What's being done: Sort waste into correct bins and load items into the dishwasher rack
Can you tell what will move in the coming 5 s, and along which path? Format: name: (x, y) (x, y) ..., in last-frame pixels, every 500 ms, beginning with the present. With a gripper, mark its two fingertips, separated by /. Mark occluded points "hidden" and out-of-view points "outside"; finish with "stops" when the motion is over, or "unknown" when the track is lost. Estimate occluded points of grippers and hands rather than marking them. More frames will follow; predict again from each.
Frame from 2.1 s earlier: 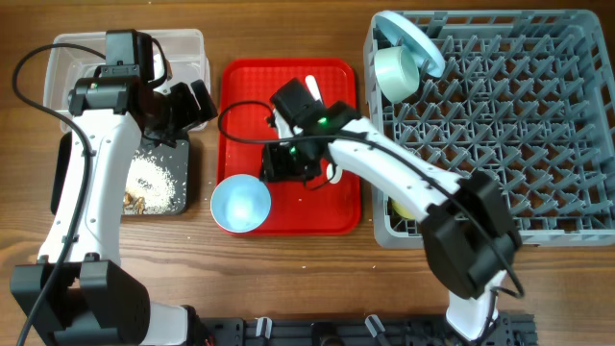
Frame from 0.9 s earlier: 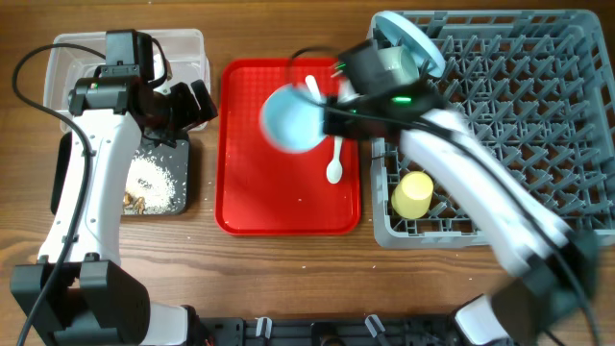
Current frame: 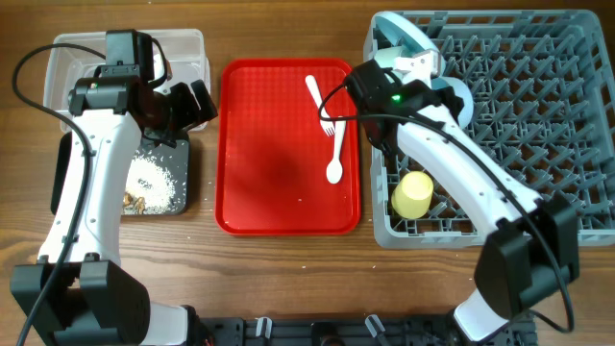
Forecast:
light blue bowl: (449, 103) (436, 108) (418, 120) hidden hidden (402, 146) stops
white plastic spoon: (336, 151) (336, 151) (336, 151) (336, 151) (336, 151) (336, 151) (336, 151) (336, 152) hidden hidden (447, 141)
white plastic fork: (320, 106) (320, 106) (320, 106) (320, 106) hidden hidden hidden (296, 105) stops
robot's right gripper: (460, 103)/(460, 103) (441, 106)/(442, 106) (405, 127)/(423, 111) (330, 98)/(377, 73) (292, 122)/(325, 114) (313, 156)/(339, 153) (323, 158)/(343, 157) (333, 160)/(335, 160) (378, 86)/(380, 85) (465, 104)/(468, 104) (448, 137)/(452, 136)

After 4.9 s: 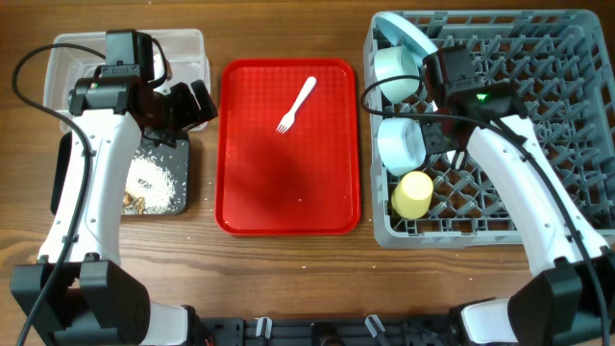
white plastic spoon: (448, 136) (443, 154) (449, 149) (449, 149) (449, 149) (449, 149) (449, 149) hidden (449, 149) stops
white plastic fork: (296, 105) (296, 105) (296, 105) (296, 105) (296, 105) (296, 105) (303, 101) (333, 88) hidden (445, 176) (440, 177)
robot's right gripper: (450, 135)/(453, 134) (435, 138)/(473, 130) (367, 66)/(396, 62) (278, 98)/(300, 102) (289, 106)/(306, 114) (292, 103)/(300, 110) (292, 107)/(292, 107) (338, 87)/(339, 88) (455, 111)/(456, 111) (441, 143)/(469, 141) (461, 99)/(528, 101)

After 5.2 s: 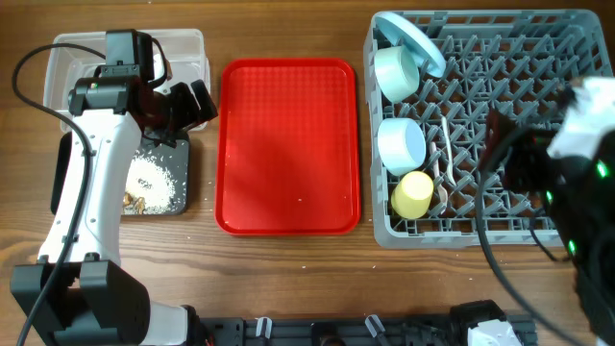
robot's left gripper: (172, 130)/(215, 109) (172, 130)/(215, 109) (172, 130)/(215, 109) (172, 130)/(215, 109) (172, 130)/(215, 109) (170, 129)/(213, 108) (143, 91)/(195, 81) (156, 162)/(206, 162) (157, 180)/(207, 180) (161, 184)/(209, 183) (161, 184)/(209, 183)
robot's right gripper: (491, 116)/(567, 120) (471, 142)/(540, 143) (439, 168)/(491, 167) (439, 175)/(490, 174) stops

